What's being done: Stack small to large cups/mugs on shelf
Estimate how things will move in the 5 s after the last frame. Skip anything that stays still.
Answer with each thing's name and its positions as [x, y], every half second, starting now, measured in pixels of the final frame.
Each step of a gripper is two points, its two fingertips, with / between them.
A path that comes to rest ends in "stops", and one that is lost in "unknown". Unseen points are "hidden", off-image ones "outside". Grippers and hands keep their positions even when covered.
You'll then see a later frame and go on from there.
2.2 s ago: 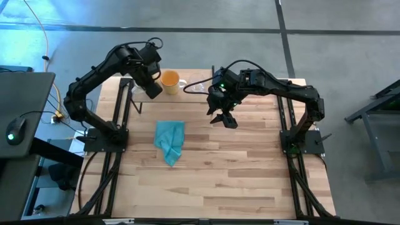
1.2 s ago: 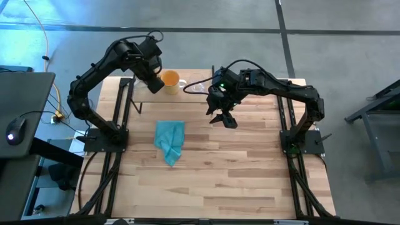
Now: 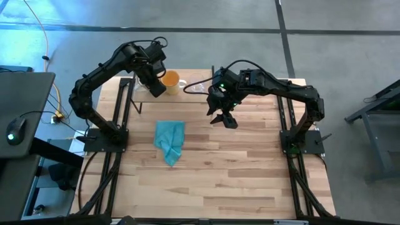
robot's left gripper: [153, 86]/[154, 87] [153, 86]/[154, 87] [154, 87]/[155, 88] [152, 85]/[155, 88] [150, 82]/[154, 86] [151, 83]/[155, 87] [148, 81]/[152, 85] [146, 79]/[150, 83] [142, 66]/[146, 70] [122, 50]/[124, 58] [112, 44]/[114, 54]
robot's right gripper: [210, 124]/[207, 116] [211, 124]/[208, 117] [211, 124]/[208, 117] [211, 124]/[208, 117] [211, 125]/[208, 117] [211, 125]/[208, 117] [211, 124]/[208, 117] [211, 124]/[208, 117] [210, 118]/[208, 110] [213, 86]/[212, 77] [235, 55]/[235, 44]

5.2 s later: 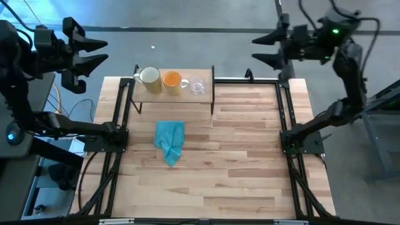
robot's left gripper: [109, 43]/[110, 54] [82, 49]/[83, 61] [75, 63]/[76, 74] [85, 74]/[87, 82] [94, 64]/[97, 70] [117, 66]/[119, 70] [131, 73]/[133, 76] [140, 80]/[141, 82] [145, 85]/[147, 88] [151, 93]/[153, 97] [155, 100]/[157, 104]
robot's right gripper: [249, 54]/[249, 42] [280, 64]/[279, 51] [286, 71]/[285, 59] [282, 81]/[281, 70] [281, 88]/[280, 77] [275, 91]/[275, 81] [265, 92]/[265, 84] [260, 94]/[260, 87] [260, 94]/[259, 87] [258, 95]/[257, 89] [255, 97]/[255, 90]

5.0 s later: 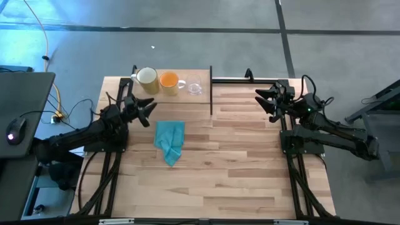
robot's left gripper: [155, 100]/[157, 104] [158, 107]/[160, 111] [157, 104]/[159, 109] [156, 101]/[158, 106] [159, 109]/[160, 114] [162, 123]/[162, 128] [163, 129]/[163, 134] [160, 117]/[161, 123] [154, 112]/[155, 119] [142, 107]/[143, 114] [153, 117]/[152, 123]

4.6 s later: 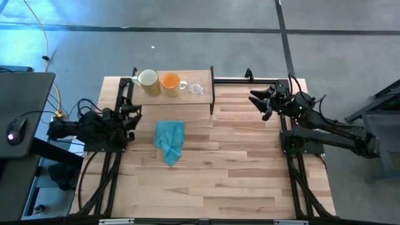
robot's left gripper: [141, 107]/[142, 114] [154, 119]/[154, 126] [158, 128]/[157, 134] stops
robot's right gripper: [248, 97]/[250, 92] [248, 97]/[250, 91] [248, 97]/[250, 91] [248, 101]/[248, 95] [245, 111]/[245, 104] [243, 121]/[243, 112] [276, 110]/[277, 101] [276, 114]/[278, 105] [272, 119]/[272, 110] [262, 123]/[262, 115] [256, 134]/[254, 127]

